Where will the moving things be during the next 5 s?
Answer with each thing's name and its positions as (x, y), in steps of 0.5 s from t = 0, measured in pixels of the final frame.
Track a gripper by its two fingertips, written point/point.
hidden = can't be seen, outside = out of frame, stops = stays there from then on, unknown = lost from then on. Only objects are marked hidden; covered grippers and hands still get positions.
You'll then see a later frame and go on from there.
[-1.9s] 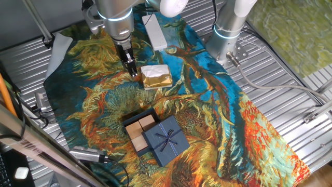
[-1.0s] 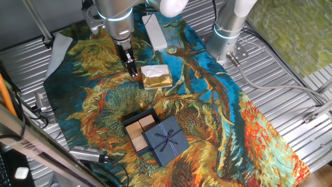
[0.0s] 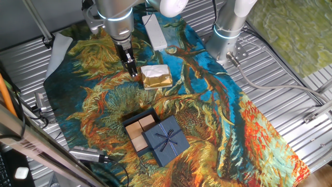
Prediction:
gripper: (133, 76)/(124, 59) (133, 75)/(123, 60) (131, 73)/(126, 65) (129, 70)/(128, 68) stops

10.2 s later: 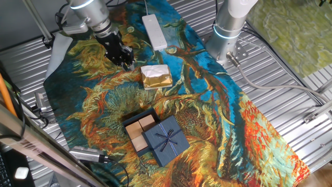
gripper: (132, 69)/(128, 70) (133, 69)/(126, 70) (134, 69)/(126, 69) (132, 69)/(128, 69) (132, 69)/(127, 69) (132, 69)/(127, 69) (132, 68)/(127, 70) (132, 68)/(127, 69) (132, 69)/(127, 70) (133, 77)/(126, 79) (137, 87)/(129, 89)

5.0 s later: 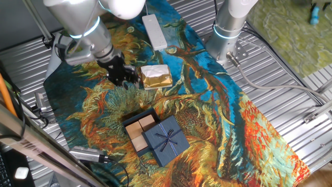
small light blue toy: (315, 15) (310, 34) (305, 52) (301, 65) stops
gripper: (137, 87)/(129, 89) (141, 97)/(132, 98) (146, 107)/(138, 107) (150, 113)/(141, 113) (150, 119)/(142, 119) (149, 123)/(141, 123) (150, 127)/(142, 126) (150, 128)/(142, 128) (151, 130)/(141, 130) stops

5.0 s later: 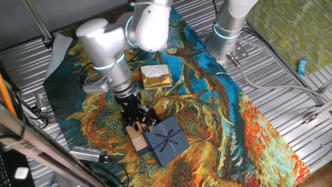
navy gift box lid with bow: (165, 141) (165, 141) (165, 141) (165, 141) (165, 141) (165, 141) (166, 141) (166, 141) (166, 140) (164, 138) (161, 135)
gripper: (152, 130)/(139, 130) (152, 130)/(140, 130) (152, 129)/(140, 131) (152, 128)/(140, 131) (153, 130)/(140, 132) (153, 131)/(141, 134) (152, 132)/(143, 134) (151, 133)/(144, 134) (151, 132)/(143, 134) (149, 129)/(142, 130) (146, 125)/(139, 127)

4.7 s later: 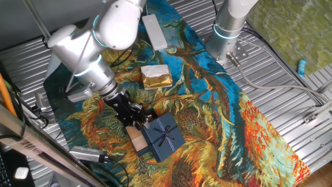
navy gift box lid with bow: (162, 137) (159, 133) (157, 132) (156, 130) (154, 129) (151, 128) stops
gripper: (148, 127)/(141, 129) (145, 124)/(138, 126) (143, 121)/(136, 123) (140, 120)/(134, 122) (137, 118)/(131, 121) (137, 117)/(130, 120) stops

